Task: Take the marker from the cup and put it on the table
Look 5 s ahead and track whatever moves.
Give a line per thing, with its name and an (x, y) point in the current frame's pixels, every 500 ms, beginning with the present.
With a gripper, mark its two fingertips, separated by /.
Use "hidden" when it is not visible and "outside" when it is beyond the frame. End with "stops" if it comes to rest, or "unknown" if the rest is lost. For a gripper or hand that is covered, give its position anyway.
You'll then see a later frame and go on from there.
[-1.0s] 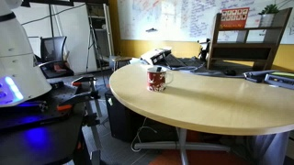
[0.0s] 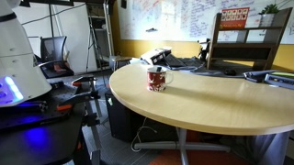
gripper: (124, 8)/(111, 15) (141, 34)/(123, 38) (157, 41)/(138, 43) (159, 44)/(142, 46) (159, 53)/(143, 54) (161, 61)/(149, 62) (159, 69)/(148, 69) (161, 71)/(151, 72) (161, 69)/(151, 70) (164, 67)/(157, 68) (166, 71)/(158, 72)

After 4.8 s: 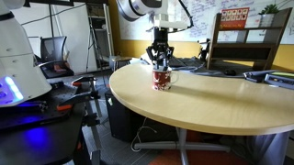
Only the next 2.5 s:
black-capped marker: (161, 77) (161, 77) (160, 74) (159, 57) (148, 60) (138, 71)
gripper: (165, 68)/(158, 69) (166, 75)/(161, 75) (166, 70)/(163, 71) (163, 54)/(159, 54) (150, 58)/(148, 58) (135, 71)/(134, 72)

